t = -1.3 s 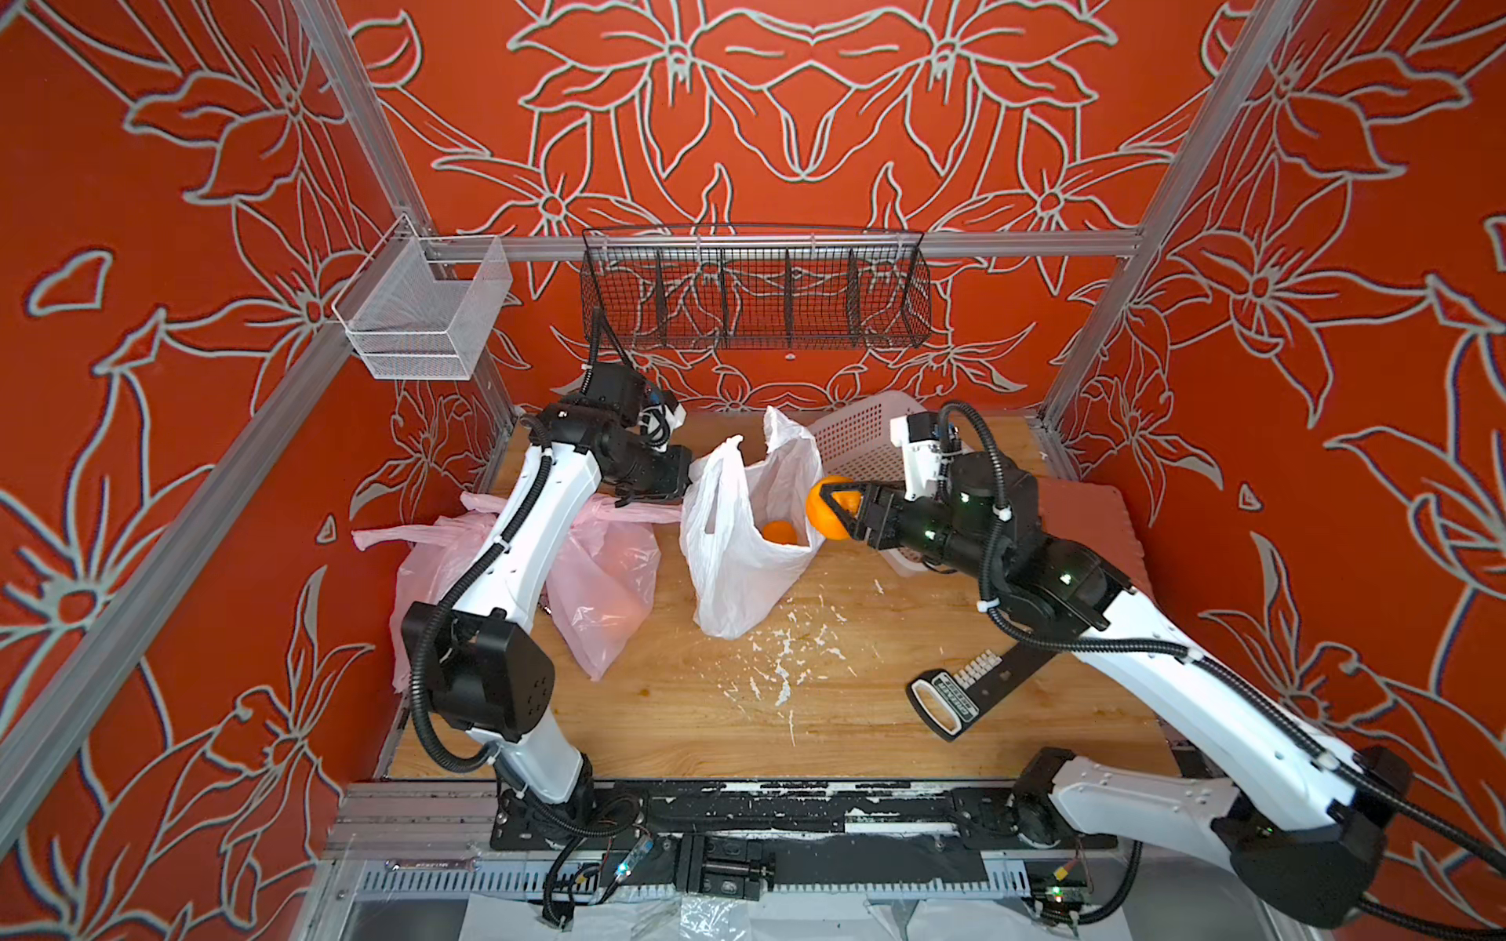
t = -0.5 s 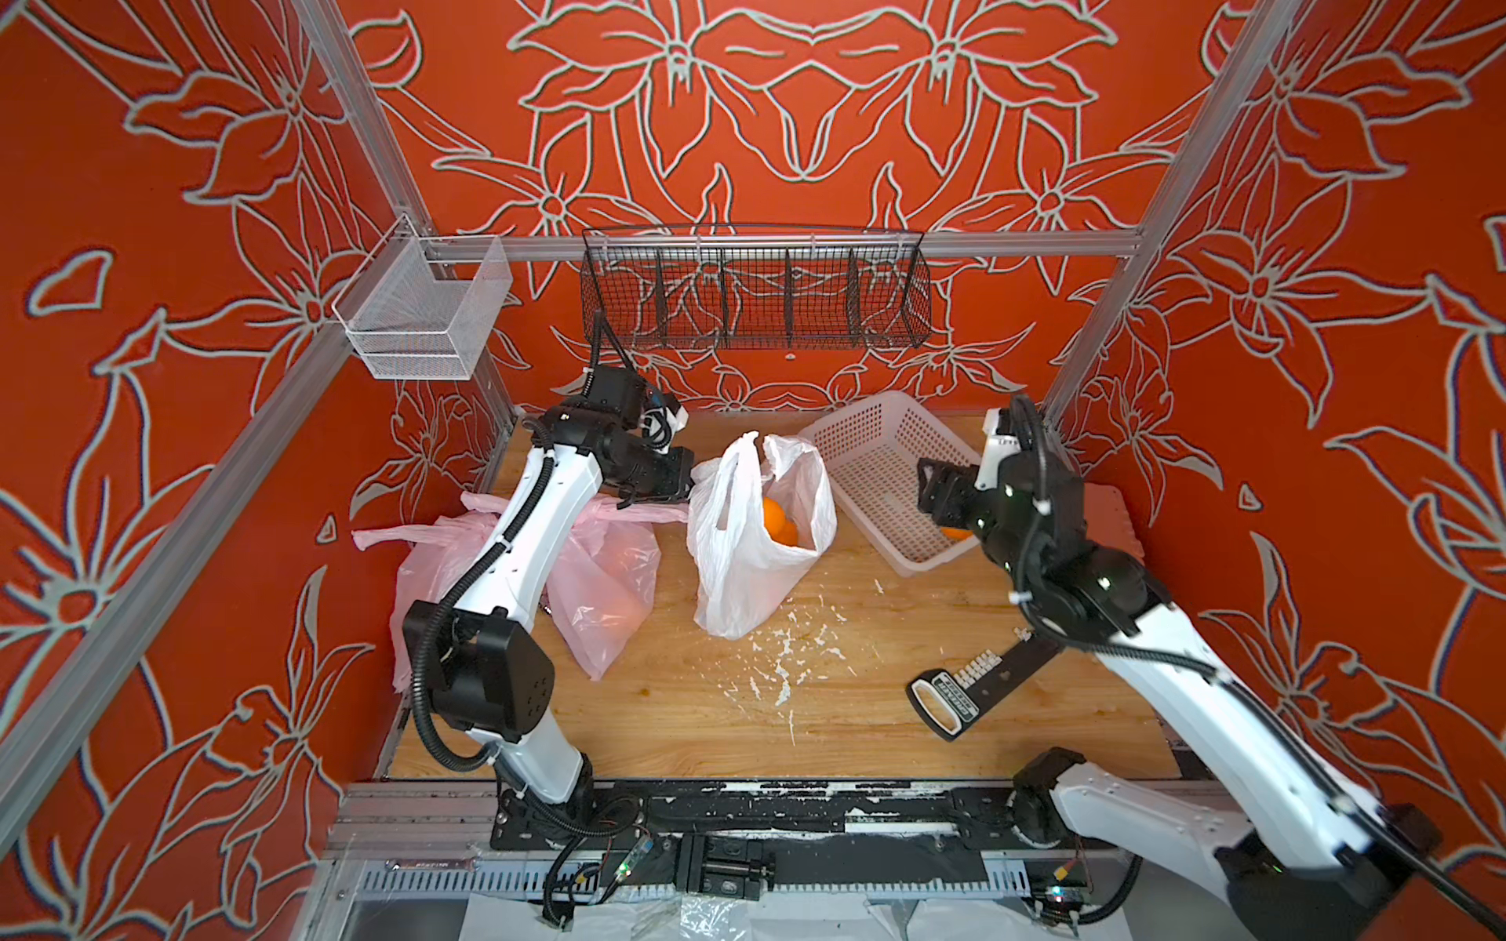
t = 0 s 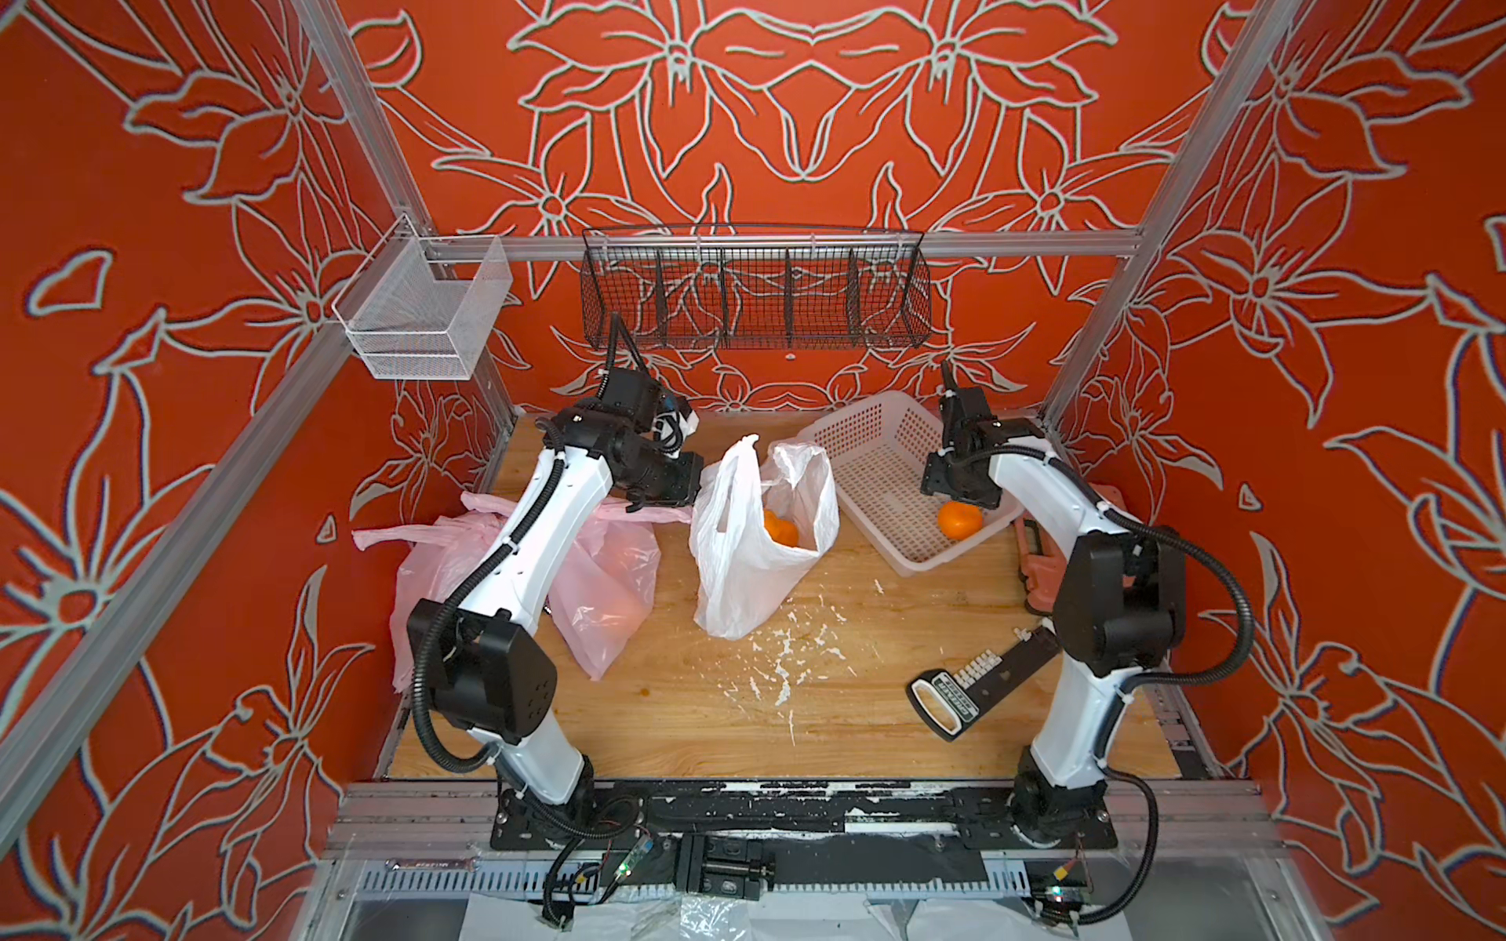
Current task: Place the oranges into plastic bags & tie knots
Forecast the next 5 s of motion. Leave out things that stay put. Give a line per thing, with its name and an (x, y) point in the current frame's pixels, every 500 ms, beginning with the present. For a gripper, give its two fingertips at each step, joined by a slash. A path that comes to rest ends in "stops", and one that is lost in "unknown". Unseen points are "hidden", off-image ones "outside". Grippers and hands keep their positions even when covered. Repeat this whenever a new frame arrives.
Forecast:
white plastic bag: (760, 534) (760, 534) (760, 534) (760, 534) (759, 535) (760, 537) (763, 537) (765, 531) (767, 527) (767, 527) (807, 555)
orange: (960, 520) (924, 509) (888, 498) (852, 487) (811, 515) (787, 532) (784, 534) (773, 539) (768, 541) (784, 532) hidden
left gripper: (706, 478)/(701, 492) (706, 478)/(701, 492) (706, 478)/(701, 492) (706, 478)/(701, 492) (706, 478)/(701, 492) (706, 478)/(701, 492) (716, 485)/(718, 503) (740, 505)/(760, 532) (762, 518)/(791, 549) (772, 510)/(781, 520) (734, 445)/(739, 454)
right gripper: (927, 487)/(953, 499) (897, 485)/(923, 505) (868, 484)/(893, 511) (838, 482)/(864, 518) (810, 494)/(846, 537) (787, 494)/(830, 537) (781, 470)/(817, 502) (788, 440)/(808, 459) (795, 416)/(802, 423) (807, 414)/(812, 423) (918, 433)/(918, 452)

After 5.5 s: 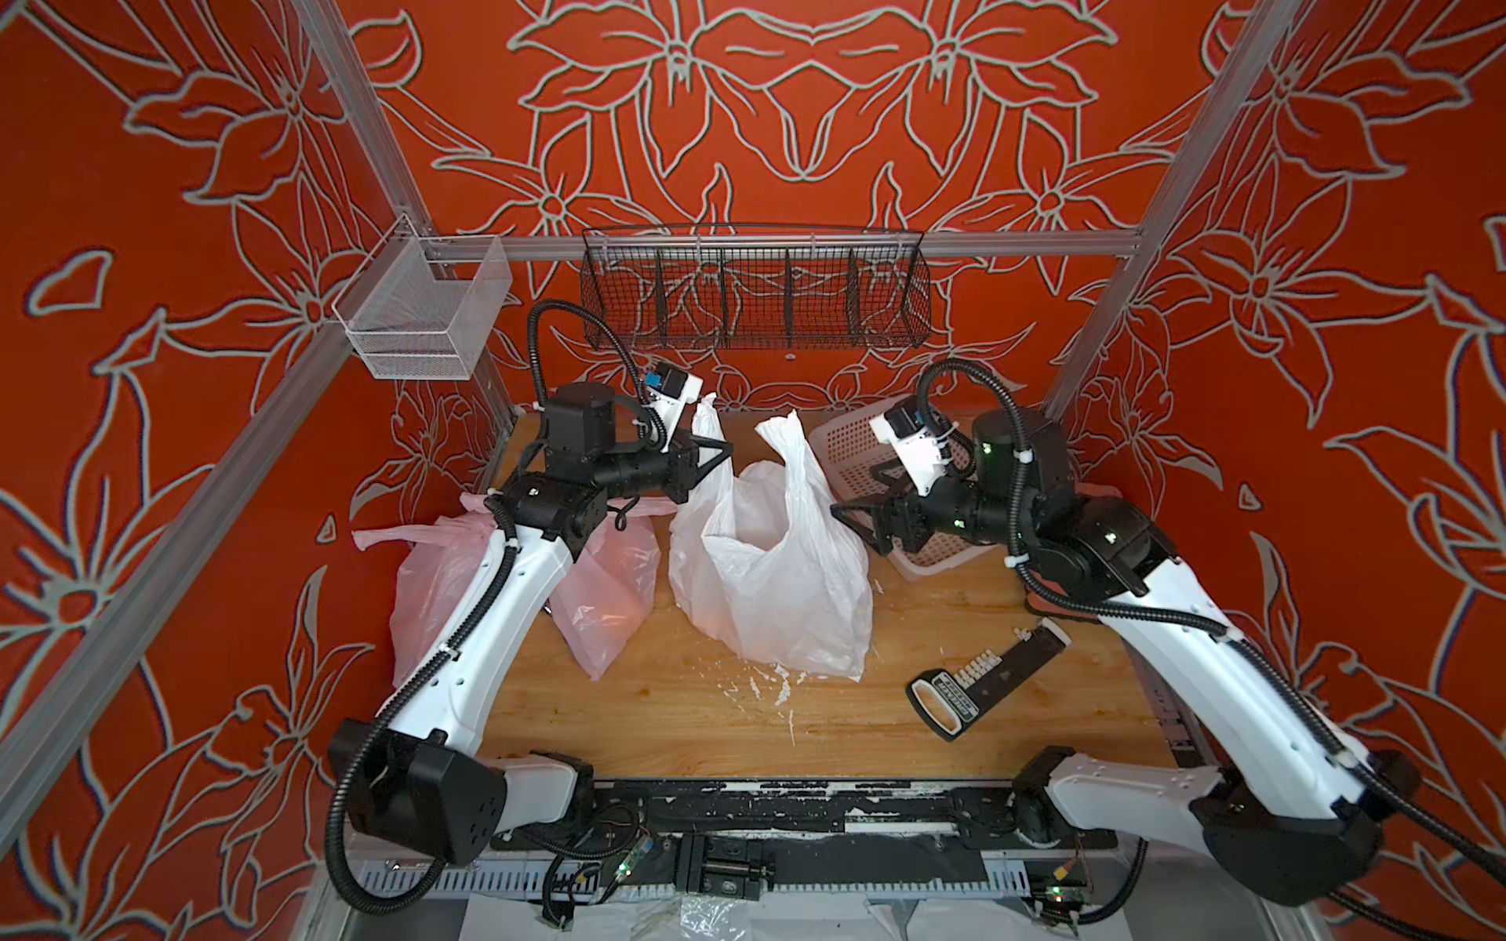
white plastic bag: (772, 560) (771, 554) (768, 551) (775, 554) (781, 556) (789, 575) (799, 605) (803, 616) stops
left gripper: (727, 442)/(730, 449) (720, 440)/(722, 447) (721, 444)/(724, 451) (728, 462)/(730, 469) (734, 480)/(736, 487) (744, 497)/(750, 514) (757, 513)/(769, 549) (771, 521)/(781, 553) (785, 524)/(790, 538) stops
right gripper: (871, 468)/(831, 510) (837, 467)/(808, 525) (825, 447)/(795, 497) (822, 459)/(803, 491) (818, 470)/(811, 485) (807, 493)/(806, 501) (792, 522)/(792, 533) (792, 533)/(792, 547) (801, 530)/(801, 550) (805, 520)/(800, 547) (798, 516)/(795, 534)

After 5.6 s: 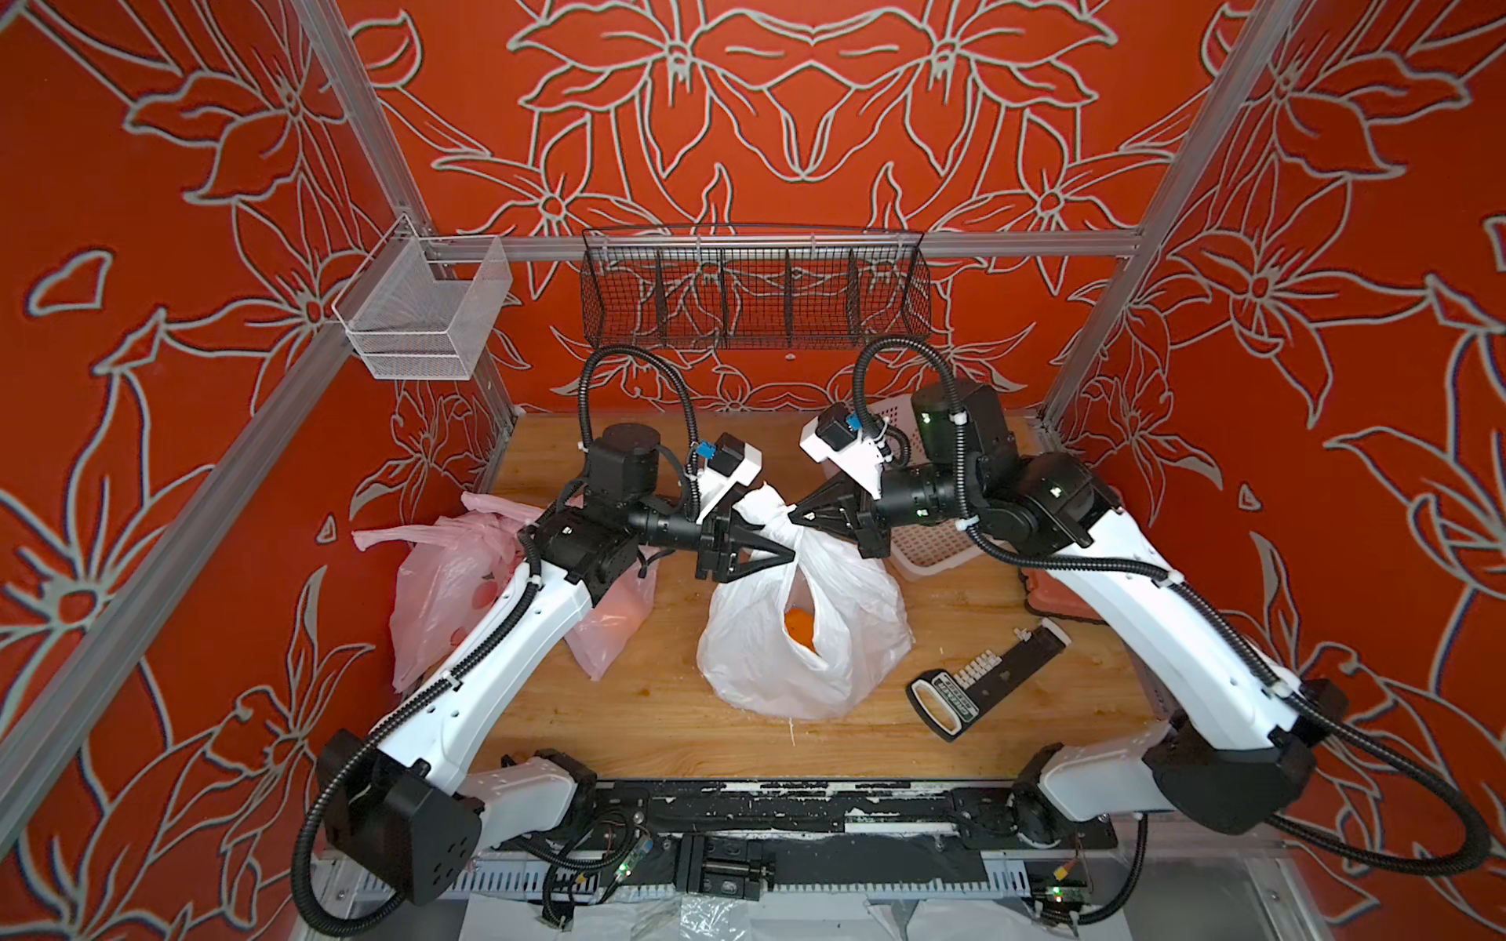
left gripper: (776, 522)/(795, 555) (772, 477)/(783, 520) (781, 461)/(793, 503) (769, 456)/(798, 501) (774, 456)/(798, 501) (782, 449)/(801, 496) (790, 441)/(804, 491) (799, 455)/(809, 502) (801, 479)/(812, 520) (796, 496)/(806, 524) (798, 511)/(800, 518)
right gripper: (791, 510)/(788, 518) (749, 506)/(740, 551) (748, 494)/(741, 546) (819, 496)/(817, 503) (762, 492)/(755, 536) (762, 486)/(758, 529) (762, 480)/(761, 521) (786, 480)/(785, 503) (806, 482)/(803, 489) (808, 481)/(797, 498) (823, 485)/(794, 525)

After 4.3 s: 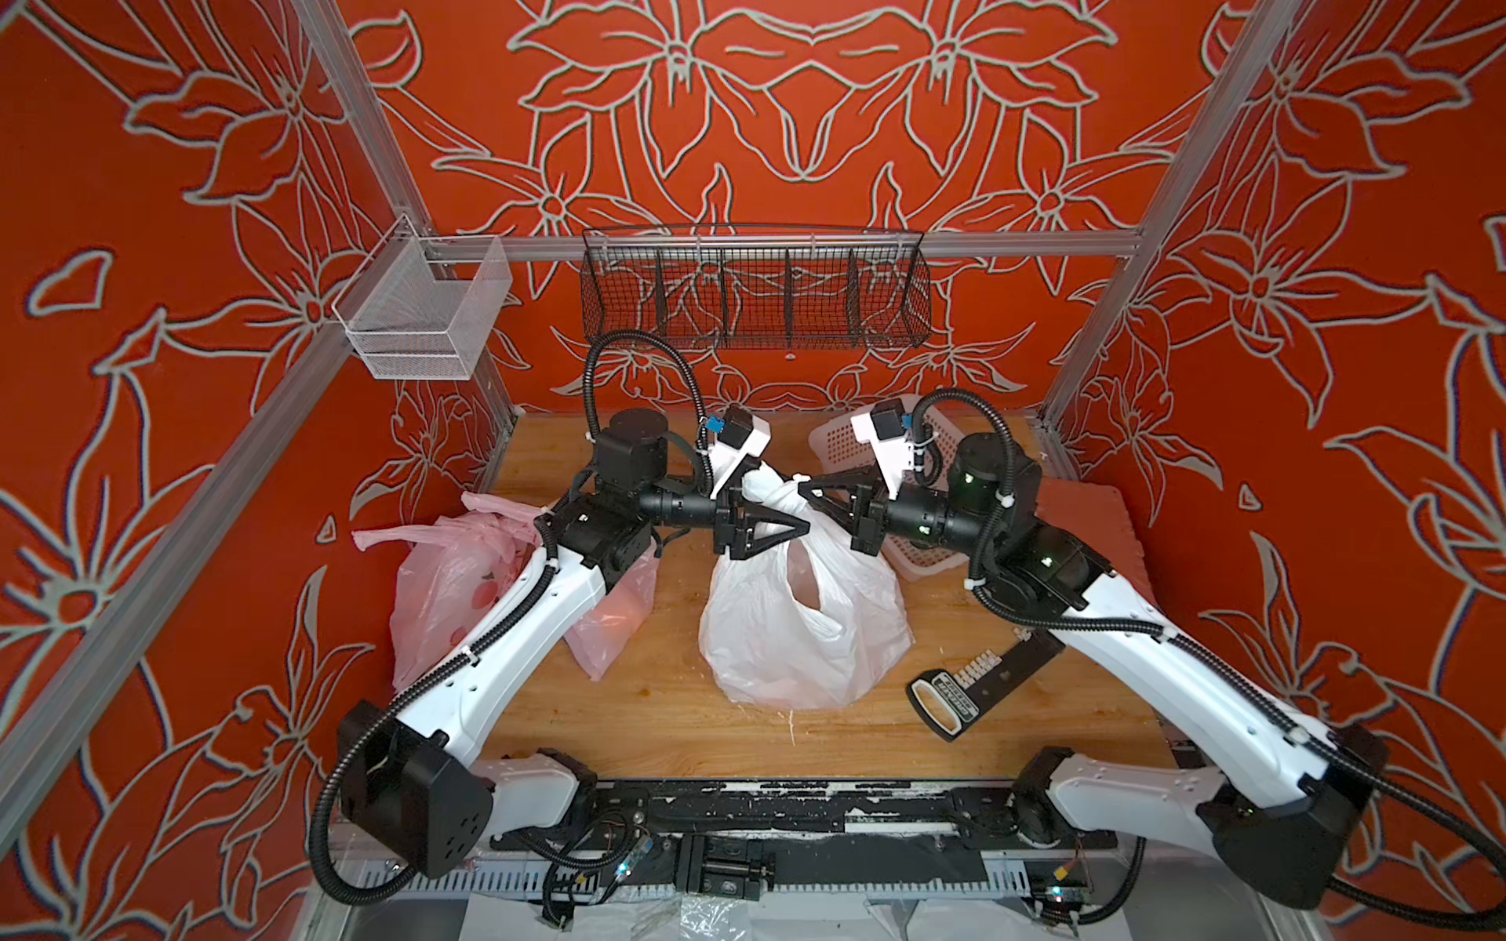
left gripper: (795, 489)/(809, 527) (797, 507)/(802, 519) (800, 512)/(800, 519) (796, 513)/(796, 520) (783, 504)/(783, 511) (774, 496)/(774, 503) (774, 496)/(774, 503) (769, 496)/(771, 505) (765, 496)/(767, 506) (731, 506)/(749, 522) (698, 516)/(731, 538)
right gripper: (800, 482)/(798, 489) (820, 478)/(796, 511) (822, 506)/(792, 553) (829, 518)/(817, 534) (844, 515)/(818, 528) (838, 489)/(807, 562) (779, 499)/(788, 513) (772, 493)/(775, 506) (765, 487)/(762, 499) (776, 509)/(777, 521) (787, 530)/(791, 544)

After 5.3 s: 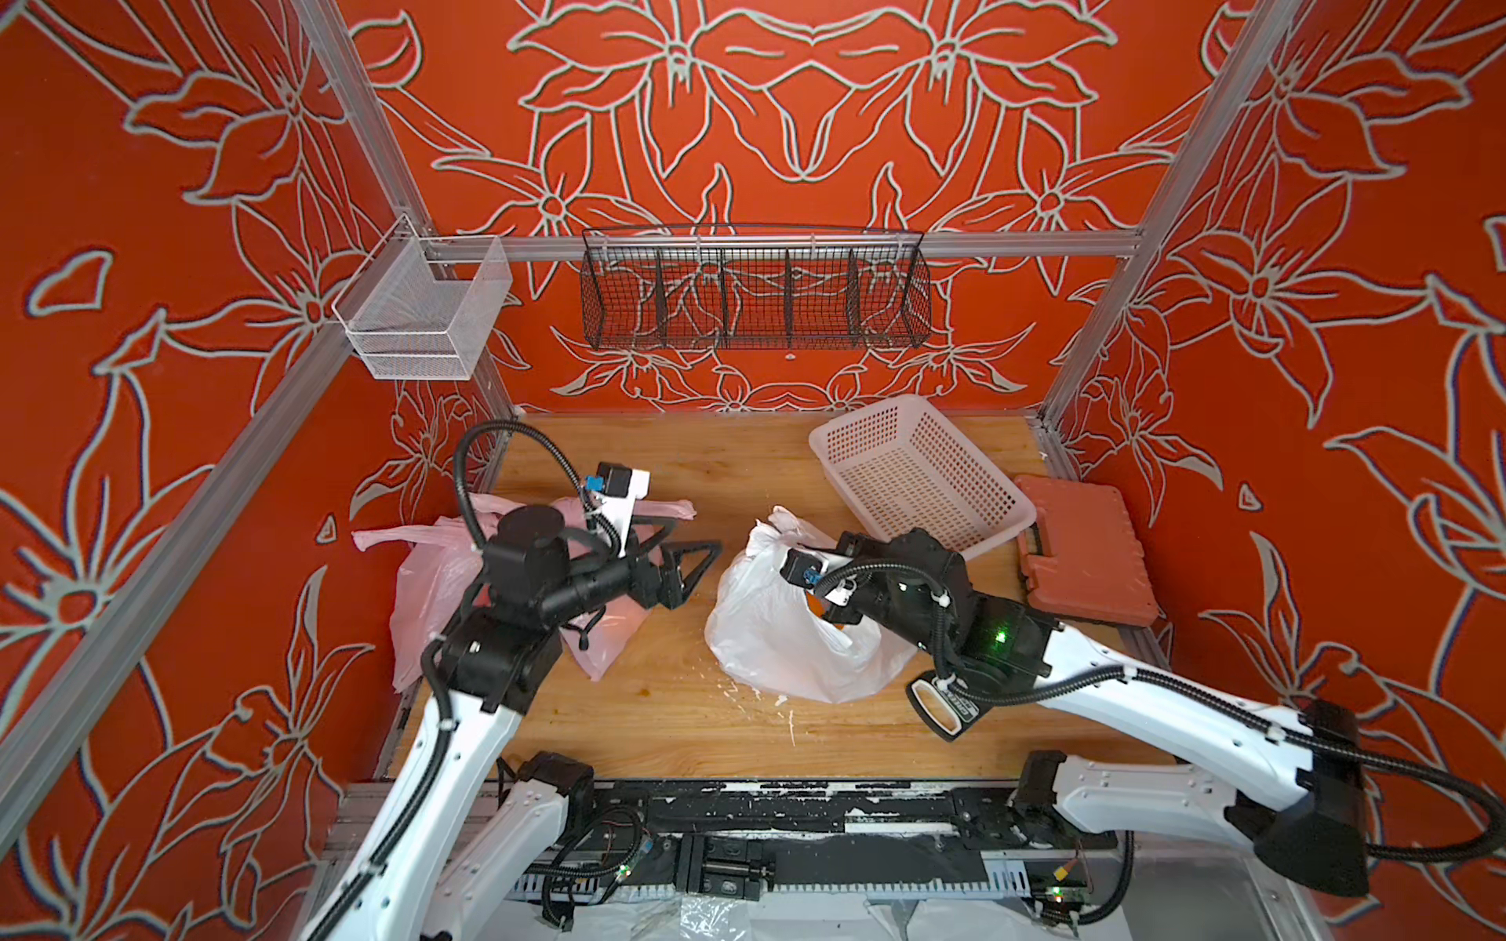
white plastic bag: (805, 614) (824, 616) (828, 619) stops
left gripper: (678, 522)/(720, 548) (824, 614)/(833, 656) (847, 600)/(866, 626) (835, 574)/(842, 586) (840, 576)/(850, 588) (845, 574)/(852, 583) (830, 569)/(837, 579) (822, 569)/(829, 579) (813, 569)/(821, 579) (804, 568)/(813, 579) (795, 567)/(805, 579)
right gripper: (793, 543)/(800, 558) (809, 525)/(817, 546) (828, 550)/(835, 567) (838, 558)/(840, 567) (835, 555)/(833, 562) (828, 560)/(826, 567) (824, 561)/(827, 575) (845, 570)/(841, 589) (846, 559)/(845, 583) (821, 535)/(836, 565) (795, 510)/(828, 548)

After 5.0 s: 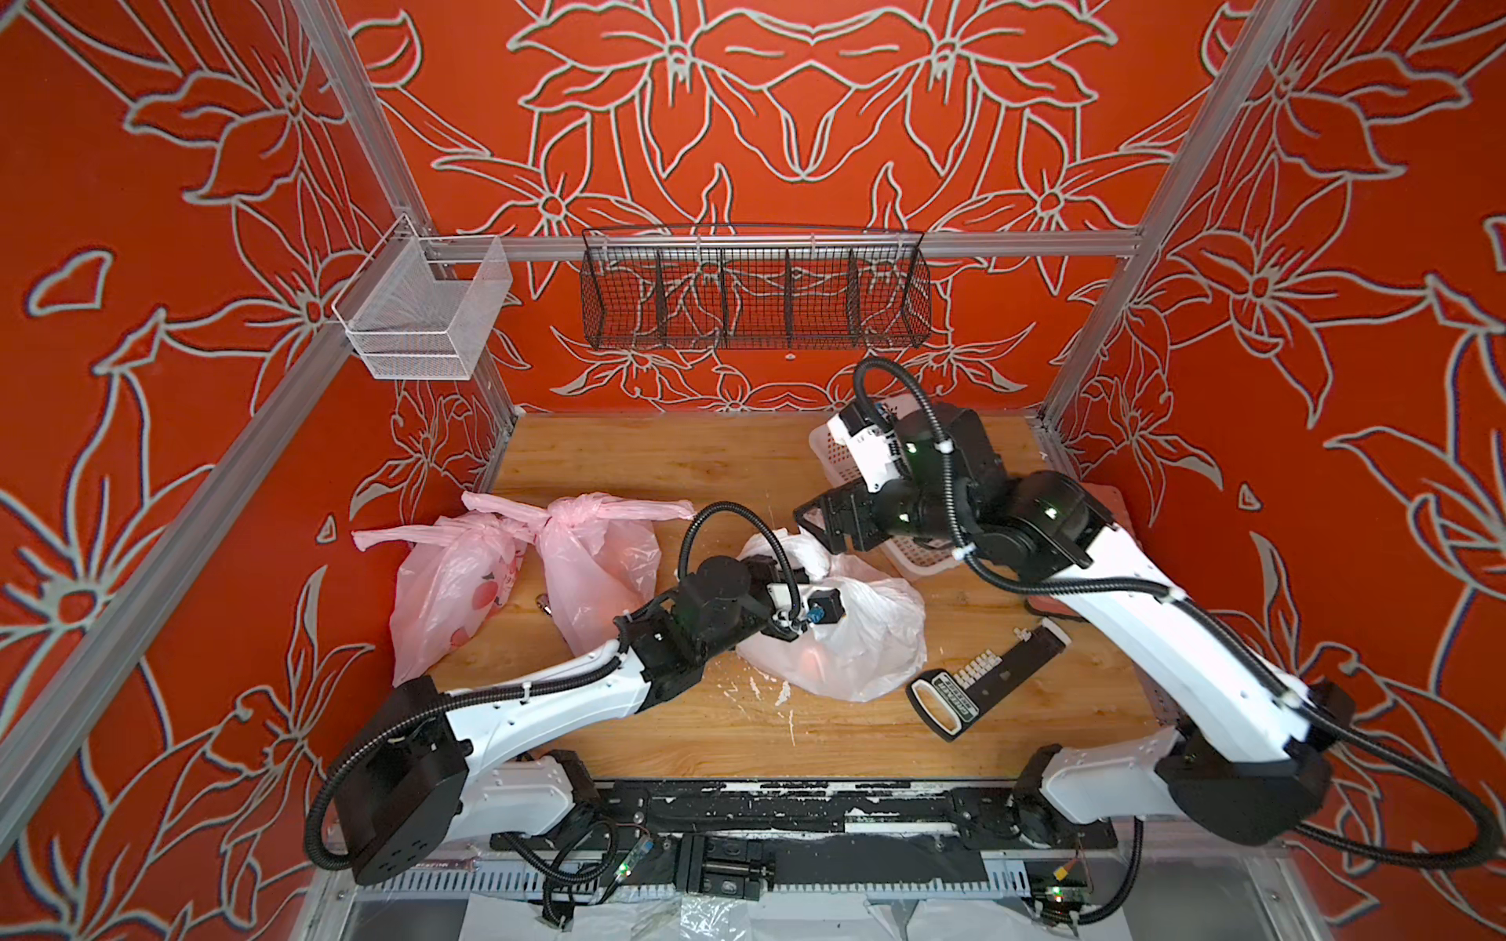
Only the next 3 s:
white plastic bag: (835, 621) (835, 621) (825, 618) (789, 613) (778, 596) (768, 578) (760, 565)
left gripper: (795, 567)/(805, 579) (794, 566)/(803, 578) (778, 568)/(787, 579) (732, 580)/(739, 589) (697, 574)/(706, 584) (663, 569)/(673, 578) (635, 565)/(647, 574)
right gripper: (795, 510)/(828, 548) (788, 518)/(810, 541) (798, 503)/(804, 513) (845, 478)/(850, 488) (883, 504)/(897, 495) (921, 530)/(945, 502) (951, 550)/(984, 508)

